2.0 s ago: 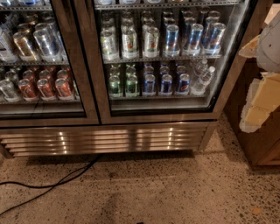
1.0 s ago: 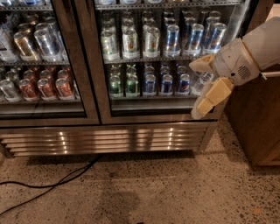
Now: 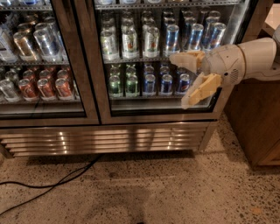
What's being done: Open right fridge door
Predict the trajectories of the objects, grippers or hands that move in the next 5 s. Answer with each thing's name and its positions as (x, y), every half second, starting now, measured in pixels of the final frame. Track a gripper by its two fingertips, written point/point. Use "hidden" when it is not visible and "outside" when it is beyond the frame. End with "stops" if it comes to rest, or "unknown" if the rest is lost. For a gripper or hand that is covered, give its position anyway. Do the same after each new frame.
steel-framed glass fridge door: (168, 58) (168, 58) (168, 58) (202, 63) (192, 63) (193, 63) (192, 63) (192, 63) (212, 72) (213, 78) (214, 84)
white robot gripper with yellow fingers: (171, 59)/(184, 107) (169, 51)/(187, 102) (178, 28)/(202, 87) (177, 29)/(201, 87) (177, 28)/(201, 87) (183, 24)/(197, 82) (187, 18)/(186, 73) (186, 18)/(183, 70) (186, 18)/(182, 69) (186, 18)/(181, 69) (181, 20)/(181, 69)

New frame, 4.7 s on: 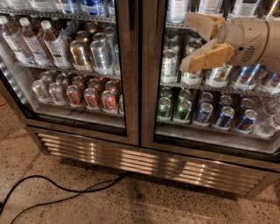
steel-framed glass fridge door: (213, 80) (214, 84) (214, 84) (231, 93) (236, 96) (236, 96) (236, 96) (234, 96) (226, 94) (225, 88) (195, 82)
white robot gripper with yellow fingers: (186, 18)/(181, 69) (182, 20)/(181, 70) (184, 21)/(180, 74) (189, 20)/(181, 73) (191, 20)/(176, 62) (191, 20)/(171, 49) (190, 20)/(174, 42) (186, 24)/(174, 38) (172, 34)/(171, 39) (173, 35)/(171, 39) (172, 37)/(170, 42)

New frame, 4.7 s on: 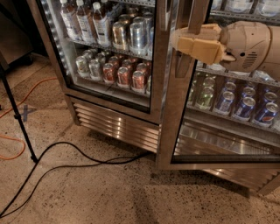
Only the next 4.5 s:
steel-framed glass fridge door: (224, 87) (181, 79) (157, 79) (144, 81) (131, 83) (132, 85) (133, 86) (149, 92) (196, 93) (232, 92)
white robot gripper with yellow fingers: (173, 35)/(171, 40) (171, 39)/(170, 43) (169, 50)/(167, 54) (165, 65)/(163, 69) (161, 80)/(160, 84) (154, 100)/(152, 104) (145, 117)/(143, 121) (144, 142)/(142, 147) (143, 144)/(142, 149) (143, 142)/(142, 146)

